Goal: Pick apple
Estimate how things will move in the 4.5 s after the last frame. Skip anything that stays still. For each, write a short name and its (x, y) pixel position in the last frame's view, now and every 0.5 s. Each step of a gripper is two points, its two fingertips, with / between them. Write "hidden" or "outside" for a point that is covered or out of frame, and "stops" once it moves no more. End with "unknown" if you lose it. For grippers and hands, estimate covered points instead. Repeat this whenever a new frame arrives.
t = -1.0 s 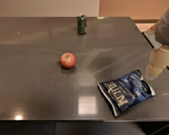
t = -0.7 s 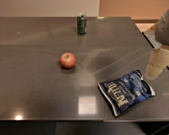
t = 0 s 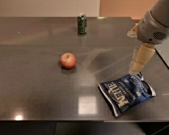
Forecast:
red apple: (68, 61) (68, 61) (68, 61) (68, 61) (68, 61) (68, 61) (68, 61) (68, 61) (69, 59) (69, 56)
robot gripper: (133, 73)/(128, 35) (116, 73)/(112, 38) (99, 73)/(97, 40) (87, 73)/(85, 42) (81, 74)/(79, 44) (75, 74)/(74, 45) (71, 75)/(70, 47) (69, 71)/(68, 50) (68, 66)/(67, 53) (69, 63)/(68, 49)

